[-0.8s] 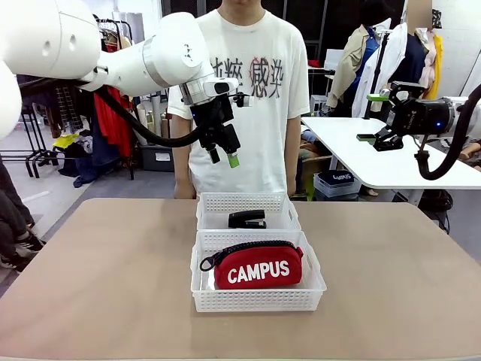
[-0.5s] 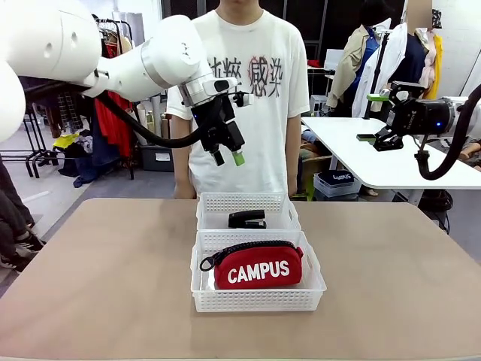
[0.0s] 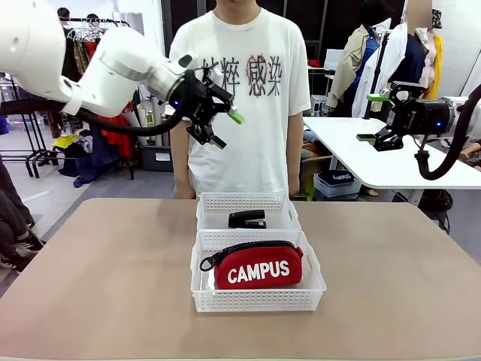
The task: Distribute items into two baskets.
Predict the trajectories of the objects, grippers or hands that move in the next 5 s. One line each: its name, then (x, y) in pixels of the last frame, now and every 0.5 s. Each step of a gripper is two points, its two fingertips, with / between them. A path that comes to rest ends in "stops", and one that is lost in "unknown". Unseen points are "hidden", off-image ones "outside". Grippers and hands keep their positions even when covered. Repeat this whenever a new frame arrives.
robot's left gripper: (241, 121)/(226, 145) (211, 102)/(205, 135) (176, 93)/(178, 127) (169, 88)/(173, 123) (165, 87)/(169, 123) stops

